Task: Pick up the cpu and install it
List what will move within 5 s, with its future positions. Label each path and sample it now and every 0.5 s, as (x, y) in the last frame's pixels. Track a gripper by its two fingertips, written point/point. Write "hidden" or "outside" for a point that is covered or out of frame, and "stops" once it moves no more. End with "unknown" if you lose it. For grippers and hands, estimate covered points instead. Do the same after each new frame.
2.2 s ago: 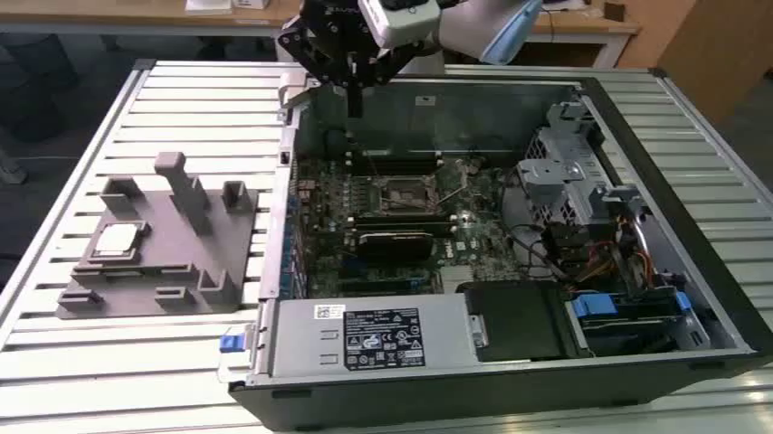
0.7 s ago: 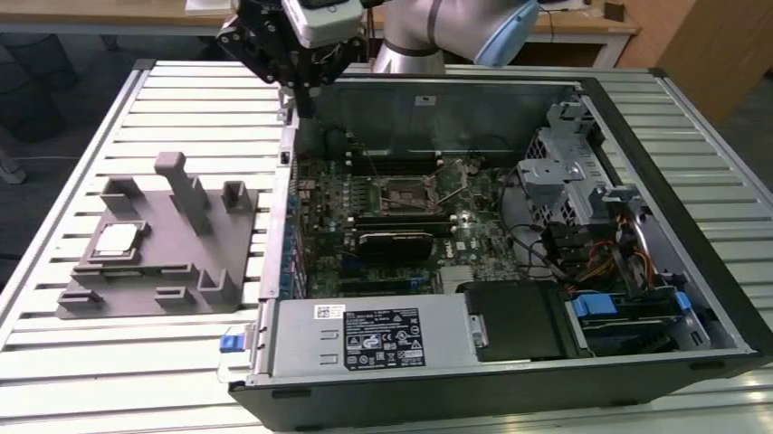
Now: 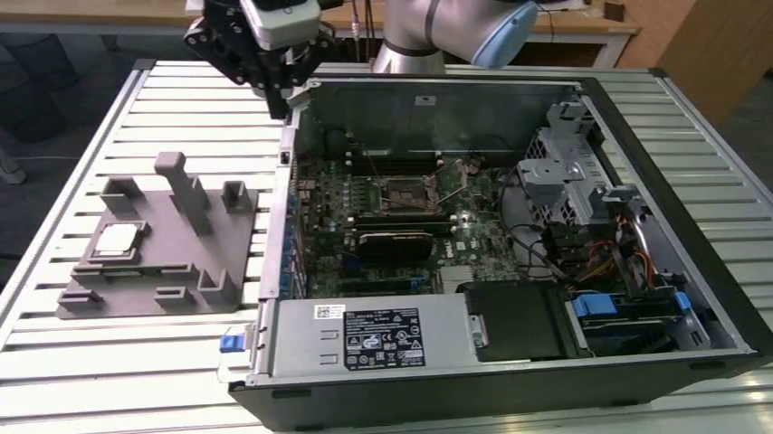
gripper: (279, 125)/(279, 125) (258, 126)/(258, 126) (237, 128)/(236, 127) (216, 130)/(215, 130) (195, 132)/(194, 132) (172, 134)/(172, 134) (155, 136)/(154, 136) (147, 141)/(146, 141) (140, 145)/(140, 145) (122, 150)/(121, 150) (102, 153)/(101, 153)

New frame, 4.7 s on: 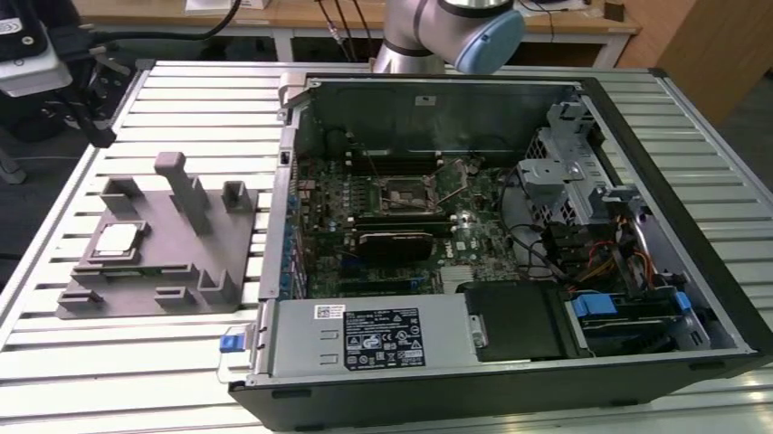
gripper: (114, 151)/(113, 151) (94, 154)/(93, 154) (76, 157)/(71, 156) (82, 158)/(57, 157) (94, 162)/(48, 161) (95, 166)/(42, 167) (81, 172)/(28, 173) (88, 177)/(31, 178) (102, 181)/(30, 182) (106, 187)/(36, 187) (116, 193)/(46, 194)

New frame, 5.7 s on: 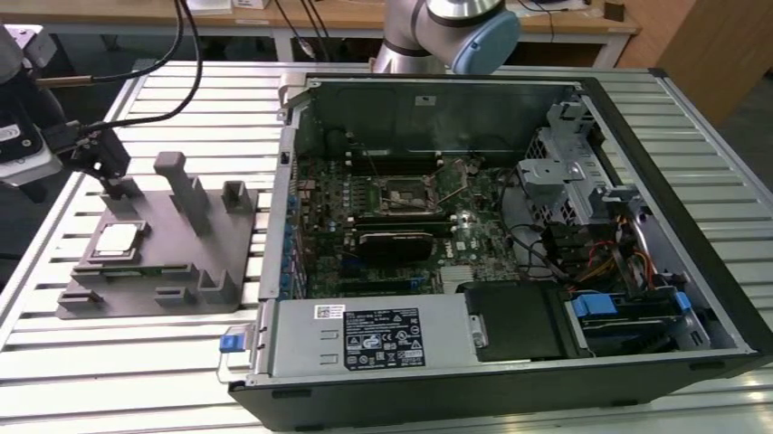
gripper: (122, 200)/(54, 203) (126, 206)/(60, 207) (129, 211)/(69, 212) (132, 216)/(75, 217) (133, 221)/(82, 222) (133, 225)/(89, 226) (136, 229)/(93, 230) (138, 232)/(96, 233) (140, 234)/(98, 235) stops

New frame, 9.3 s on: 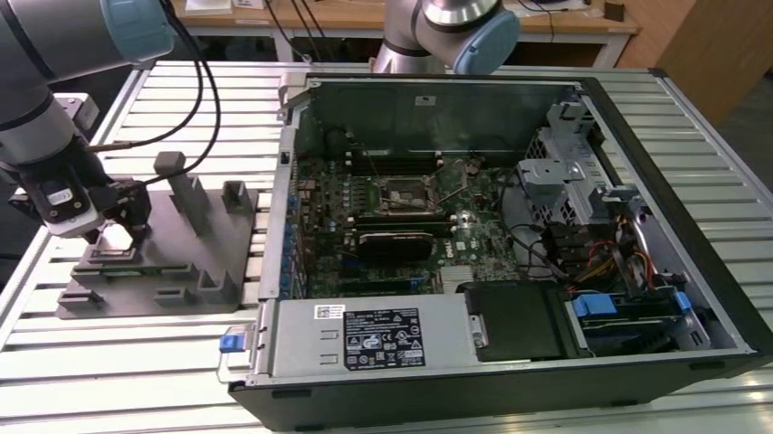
silver square CPU: (116, 239) (116, 239) (112, 234) (103, 225) (93, 213) (83, 203) (72, 190) (60, 177) (47, 161) (34, 146) (21, 131)
gripper: (144, 240)/(103, 242) (140, 241)/(108, 242) (138, 238)/(104, 239) (131, 229)/(96, 230) (123, 219)/(87, 220) (115, 208)/(78, 209) (105, 197)/(67, 198) (96, 184)/(56, 185) (85, 171)/(44, 172) (74, 157)/(30, 157) (62, 141)/(16, 141)

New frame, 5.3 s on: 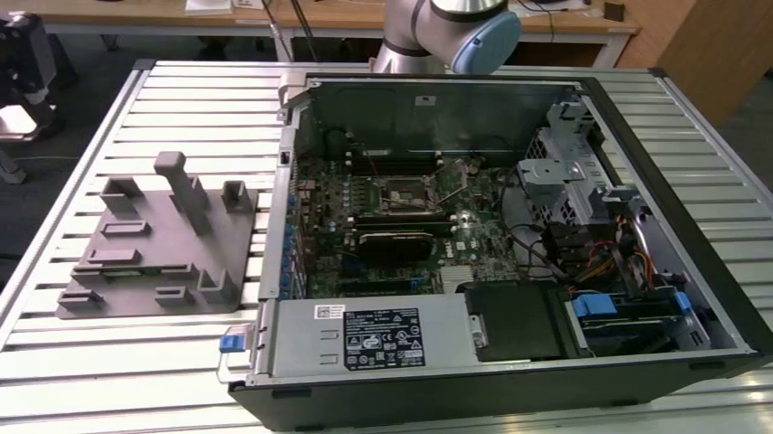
silver square CPU: (13, 122) (8, 113) (3, 104) (7, 99) (25, 99) (52, 99) (78, 99) (104, 99) (128, 99) (148, 98) (161, 98)
gripper: (54, 131)/(7, 131) (40, 113)/outside (37, 109)/outside (43, 109)/outside (69, 109)/(19, 109) (93, 109)/(45, 109) (118, 109)/(70, 109) (143, 109)/(95, 109) (163, 109)/(116, 109) (182, 110)/(135, 110) (202, 110)/(156, 110)

